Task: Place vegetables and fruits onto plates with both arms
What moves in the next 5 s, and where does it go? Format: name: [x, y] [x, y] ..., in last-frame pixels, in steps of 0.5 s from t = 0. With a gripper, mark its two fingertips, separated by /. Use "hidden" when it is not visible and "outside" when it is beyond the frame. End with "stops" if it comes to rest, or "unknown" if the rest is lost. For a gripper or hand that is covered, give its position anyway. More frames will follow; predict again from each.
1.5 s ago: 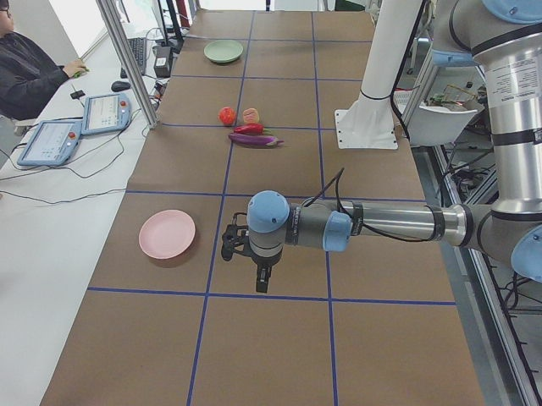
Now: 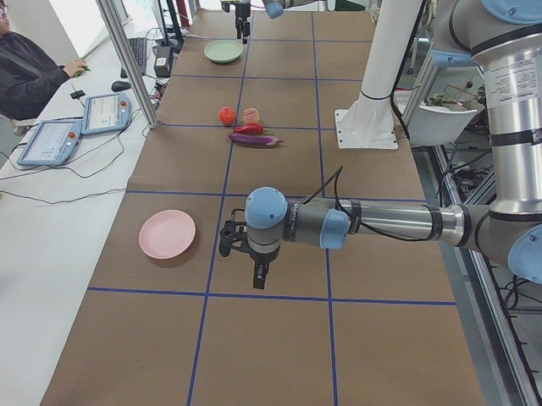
red-yellow pomegranate: [227, 116] [227, 116] [227, 116] [227, 116] [227, 116] [220, 95] [211, 71] [208, 50] [221, 40] [232, 45] [235, 48]
robot's right gripper: [245, 47]/[240, 42] [234, 86]/[231, 77] [227, 109]/[226, 98] [227, 117]/[225, 105] [230, 122]/[228, 109] [228, 120]/[227, 110] [214, 95]/[212, 86] [213, 50]/[209, 43] [229, 40]/[224, 34] [228, 40]/[223, 33] [226, 53]/[224, 47]

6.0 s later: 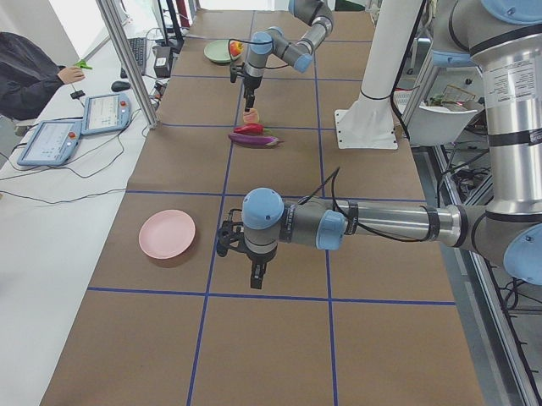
peach: [251, 116] [251, 116] [247, 112] [240, 105] [232, 91] [218, 58] [214, 50] stops
robot's left gripper: [257, 282]/[263, 253] [258, 282]/[263, 253] [257, 282]/[263, 252] [257, 282]/[263, 252] [257, 281]/[263, 252] [255, 278]/[261, 249] [254, 277]/[260, 248] [235, 264]/[244, 235] [206, 235]/[218, 209] [203, 199]/[215, 176] [220, 166]/[227, 148]
robot's right gripper: [247, 112]/[246, 100] [250, 119]/[248, 105] [252, 122]/[249, 109] [251, 123]/[249, 111] [232, 99]/[230, 89] [219, 64]/[215, 56] [220, 48]/[217, 40] [220, 38]/[218, 30] [238, 19]/[238, 12] [260, 12]/[260, 6] [262, 12]/[262, 5]

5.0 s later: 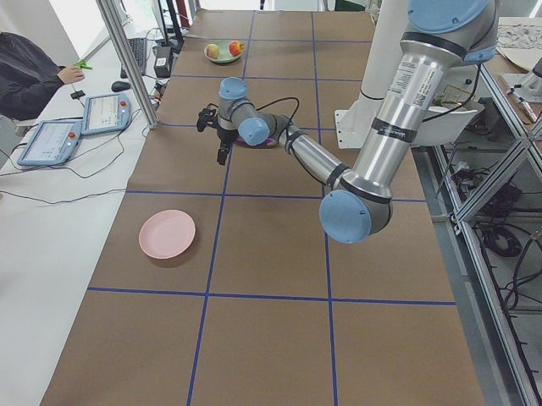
purple eggplant: [255, 140] [255, 140] [255, 140] [255, 140] [242, 142] [221, 146] [200, 163] [180, 200] [159, 236] [156, 243] [159, 241]
robot's left gripper: [222, 164]/[228, 146] [241, 148]/[243, 132] [251, 146]/[252, 132] [254, 146]/[255, 137] [255, 145]/[256, 138] [238, 144]/[240, 139] [187, 169]/[191, 164] [156, 222]/[162, 217] [155, 230]/[168, 216] [173, 181]/[182, 163] [221, 131]/[222, 115]

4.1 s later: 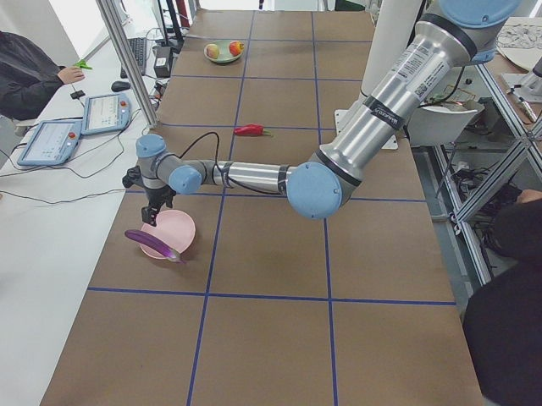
red chili pepper: [251, 129] [251, 129] [251, 129] [251, 129] [249, 129] [244, 127] [228, 127] [206, 166] [184, 206] [171, 229] [170, 229]
robot's left gripper: [156, 223]/[170, 207] [183, 168]/[190, 150] [230, 126]/[230, 111] [253, 126]/[251, 113] [255, 134]/[253, 122] [252, 132]/[251, 126] [230, 131]/[230, 127] [183, 169]/[187, 164] [162, 217]/[169, 213] [154, 224]/[170, 214] [158, 228]/[174, 212]

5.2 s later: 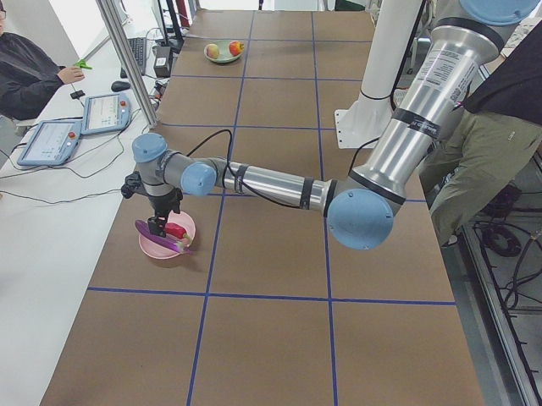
robot's left gripper: [165, 236]/[178, 215] [205, 264]/[217, 238] [245, 287]/[253, 258] [252, 289]/[260, 259] [247, 283]/[256, 254] [248, 275]/[258, 246] stops

